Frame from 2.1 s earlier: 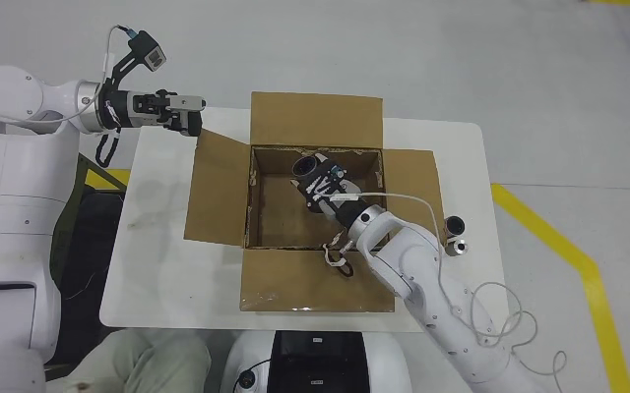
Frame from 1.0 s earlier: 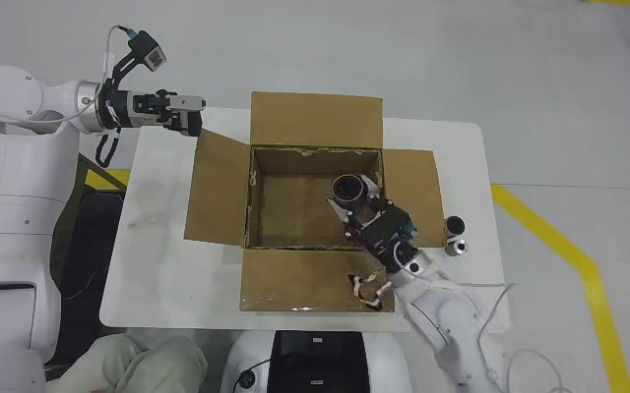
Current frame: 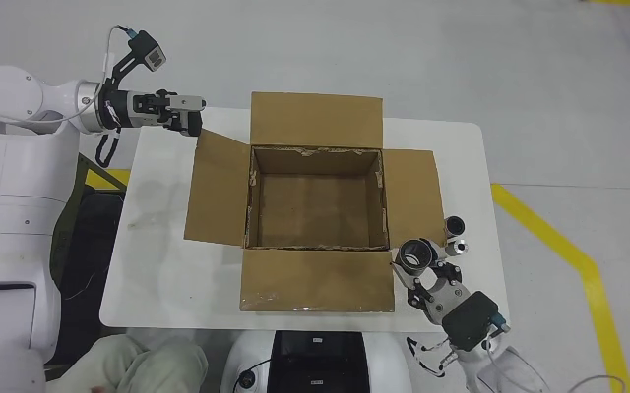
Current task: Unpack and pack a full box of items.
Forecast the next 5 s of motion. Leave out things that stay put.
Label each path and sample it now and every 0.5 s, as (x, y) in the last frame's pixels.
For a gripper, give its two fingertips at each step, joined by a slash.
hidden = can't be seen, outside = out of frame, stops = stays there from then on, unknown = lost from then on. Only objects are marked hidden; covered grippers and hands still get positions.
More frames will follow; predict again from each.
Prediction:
large dark metal tube: (413, 254) (420, 260) (448, 285) (451, 284) (449, 280) (447, 272) (449, 268) (451, 275) (454, 280) (456, 274) (458, 269)
robot's right gripper: (392, 259)/(415, 241) (401, 263)/(424, 246) (429, 286)/(452, 273) (434, 282)/(454, 273) (433, 279)/(452, 271) (431, 271)/(450, 265) (434, 263)/(452, 258) (429, 276)/(465, 267) (427, 272)/(470, 265) (432, 258)/(476, 252) (434, 283)/(486, 273)

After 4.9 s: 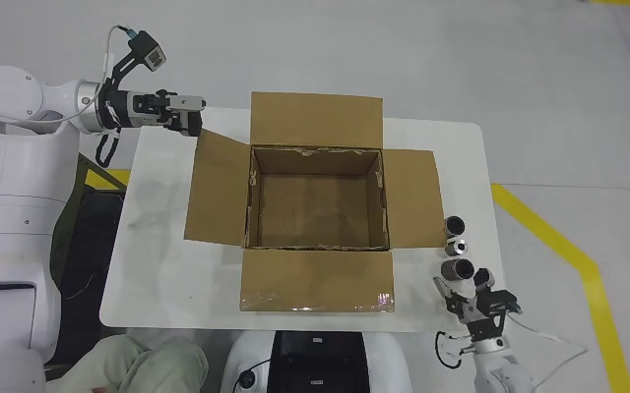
large dark metal tube: (458, 269) (458, 269) (458, 269) (462, 268) (466, 267) (483, 250) (458, 224) (419, 207) (411, 203) (380, 183) (338, 169)
robot's right gripper: (432, 278)/(483, 269) (437, 281)/(491, 270) (434, 276)/(484, 267) (443, 266)/(462, 262) (451, 265)/(471, 260) (470, 247)/(494, 241) (445, 224)/(472, 214) (393, 205)/(417, 192) (393, 205)/(417, 192) (370, 184)/(392, 169) (315, 173)/(331, 155)

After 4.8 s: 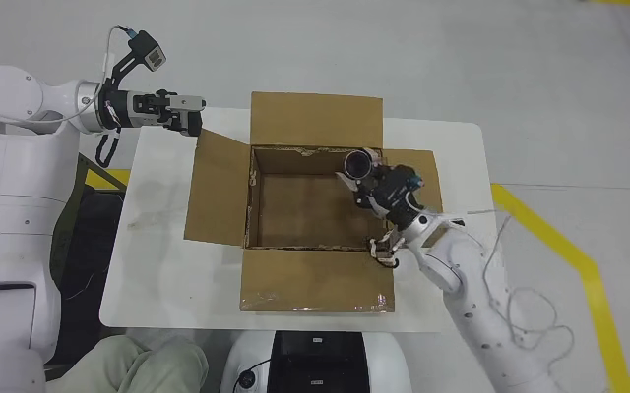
large dark metal tube: (357, 168) (309, 170) (293, 177) (286, 188) (286, 197) (287, 199) stops
robot's right gripper: (337, 171)/(355, 153) (292, 177)/(306, 159) (276, 188)/(288, 170) (275, 199)/(285, 182) (277, 205)/(286, 189) (275, 207)/(285, 188) (270, 216)/(293, 172) (269, 218)/(296, 164) (286, 229)/(319, 170) (331, 241)/(374, 188) (361, 256)/(407, 201)

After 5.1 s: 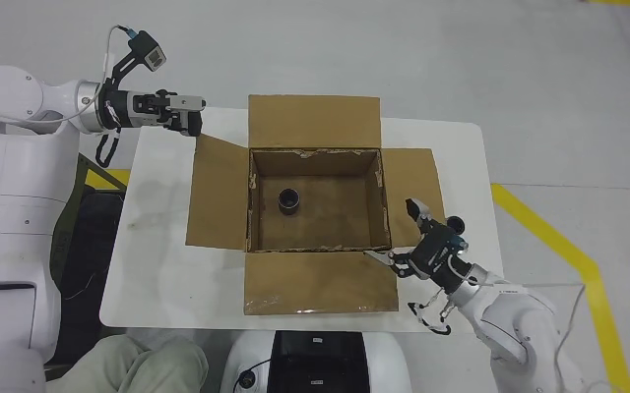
small silver metal bushing: (456, 247) (456, 247) (456, 247) (456, 247) (456, 247) (456, 247) (458, 247) (468, 246) (477, 245) (482, 218) (436, 194)
robot's right gripper: (362, 256)/(409, 200) (362, 256)/(409, 200) (417, 247)/(474, 210) (438, 272)/(493, 243) (439, 266)/(491, 247) (431, 260)/(480, 243) (437, 253)/(466, 243) (448, 248)/(459, 244) (468, 243)/(481, 239) (479, 219)/(494, 213) (428, 191)/(442, 182)

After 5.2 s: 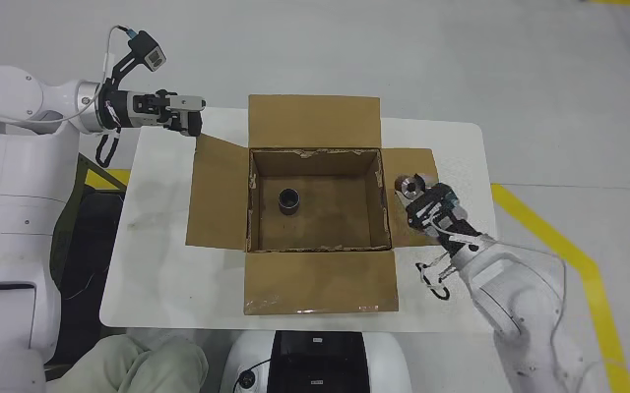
small silver metal bushing: (409, 187) (360, 183) (334, 186) (319, 189) (314, 192) (313, 199) hidden hidden (315, 203) stops
robot's right gripper: (398, 189)/(410, 179) (347, 187)/(357, 176) (322, 193)/(331, 184) (310, 197)/(318, 188) (309, 200)/(317, 191) (303, 208)/(317, 190) (297, 205)/(319, 177) (287, 221)/(314, 179) (323, 234)/(362, 185) (332, 236)/(377, 184) (364, 217)/(414, 176)

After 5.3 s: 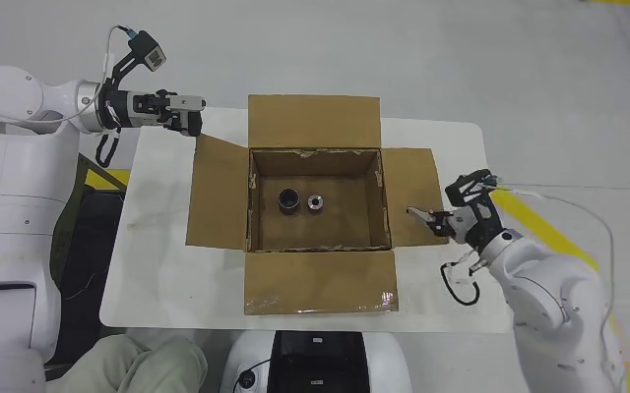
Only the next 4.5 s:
dark metal tube: hidden (452, 227) (452, 227) (452, 227) (452, 227) (452, 226) (463, 212) (483, 189) (475, 167) (411, 164)
robot's right gripper: (405, 212)/(460, 180) (453, 231)/(509, 206) (439, 244)/(488, 218) (431, 242)/(477, 218) (429, 238)/(469, 219) (435, 231)/(453, 222) (449, 224)/(466, 217) (479, 200)/(499, 192) (464, 171)/(486, 157) (397, 169)/(416, 154)

